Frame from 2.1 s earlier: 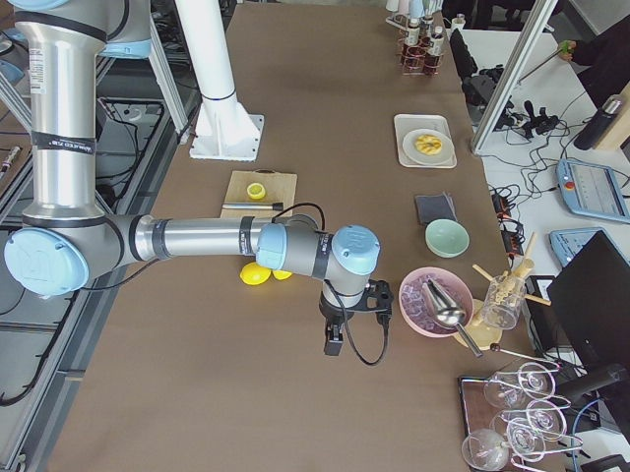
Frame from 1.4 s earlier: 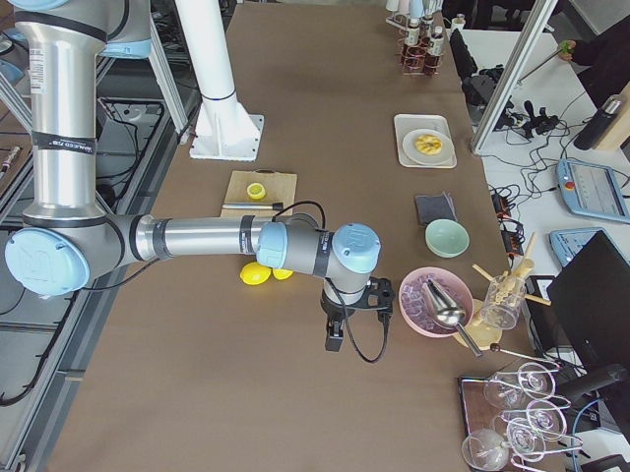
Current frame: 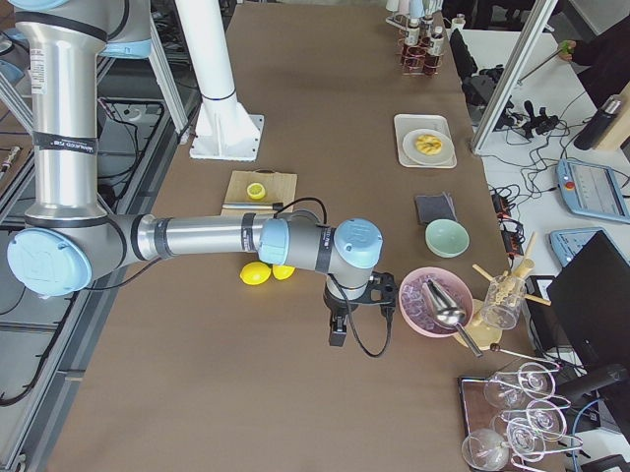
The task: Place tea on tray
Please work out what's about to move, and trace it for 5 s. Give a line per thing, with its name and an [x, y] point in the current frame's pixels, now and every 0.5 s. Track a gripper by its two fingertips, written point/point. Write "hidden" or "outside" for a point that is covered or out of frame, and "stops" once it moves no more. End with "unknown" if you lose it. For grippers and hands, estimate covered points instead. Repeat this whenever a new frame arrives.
dark tea bottle with white cap: [411, 45] [411, 45] [411, 45] [411, 45] [411, 45] [411, 45] [411, 45] [411, 45] [411, 45] [411, 37] [413, 19]
robot's left gripper: outside outside outside outside outside/[375, 1] [405, 2]/[400, 11] [415, 12]/[412, 22] [414, 18]/[412, 28] [412, 24]/[411, 28] [414, 15]/[414, 18] outside
robot's right gripper: [335, 305]/[333, 340] [335, 304]/[333, 339] [336, 301]/[335, 336] [339, 296]/[340, 330] [339, 292]/[340, 326] [340, 287]/[340, 321] stops

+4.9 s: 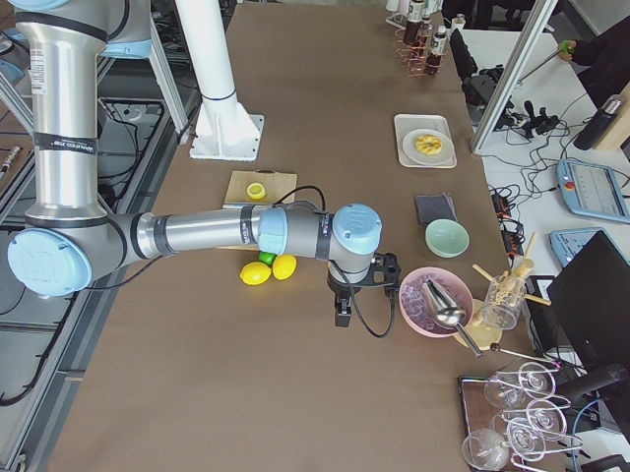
dark tea bottle with white cap: [413, 19] [411, 21] [406, 28] [382, 58] [359, 88] [345, 106] [339, 114] [337, 120] stops
robot's left gripper: outside/[419, 1] outside [412, 5]/[413, 8] [392, 40]/[394, 44] [361, 73]/[362, 77] [348, 83]/[349, 89] [341, 92]/[341, 98] [340, 98]/[340, 103] [340, 93]/[340, 104] [347, 77]/[346, 90] [363, 38]/[360, 52]
robot's right gripper: [340, 284]/[340, 320] [339, 285]/[339, 320] [339, 287]/[339, 322] [329, 297]/[331, 332] [327, 302]/[328, 338] [326, 303]/[326, 338] [325, 303]/[326, 338] [326, 302]/[326, 337] [326, 302]/[326, 337] [331, 292]/[332, 327] [369, 224]/[369, 254]

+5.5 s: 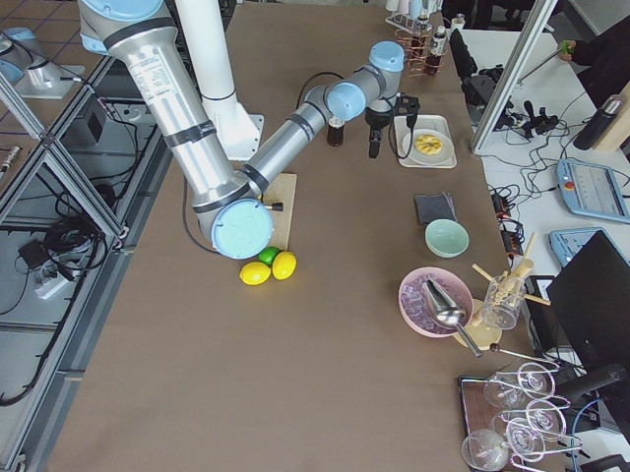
dark tea bottle with white cap: [337, 121] [337, 121] [337, 121] [337, 121] [337, 121] [337, 121] [337, 121] [338, 119] [347, 110] [361, 97] [383, 94]
robot's left gripper: outside/[365, 3] outside outside stops
robot's right gripper: [376, 138]/[374, 160] [345, 87]/[343, 105] [334, 74]/[333, 89] [343, 79]/[342, 94] [343, 90]/[343, 103] [341, 98]/[340, 105] [338, 98]/[338, 104] [337, 97]/[337, 102] [345, 88]/[344, 94] [365, 71]/[365, 76] [397, 69]/[396, 73]

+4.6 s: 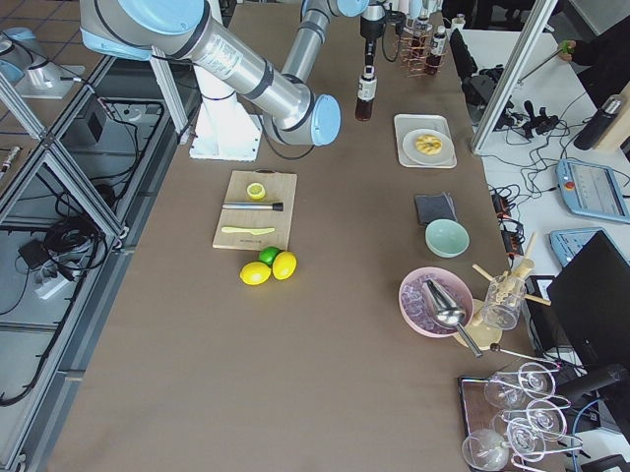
dark tea bottle with white cap: [366, 93] [387, 95] [408, 96] [420, 100] [422, 103] stops
robot's right gripper: [370, 67]/[370, 72] [401, 71]/[401, 76] [415, 71]/[416, 76] [424, 78]/[424, 83] [426, 80]/[427, 85] [423, 80]/[424, 85] [423, 80]/[424, 85] [422, 76]/[424, 86] [422, 59]/[425, 74] [406, 60]/[411, 73] [392, 129]/[402, 144]

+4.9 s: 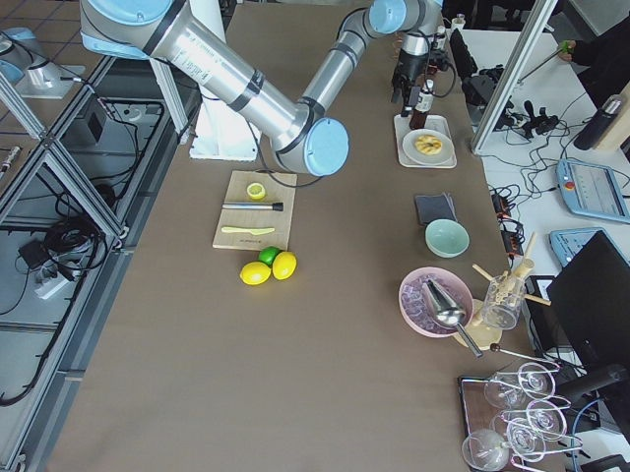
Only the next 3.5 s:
robot's left gripper: outside outside outside outside outside outside outside/[359, 1] outside/[359, 1]
robot's right gripper: [394, 103]/[403, 116] [386, 197]/[397, 217] [369, 257]/[378, 284] [354, 294]/[357, 327] [349, 305]/[348, 340] [348, 310]/[345, 346] stops

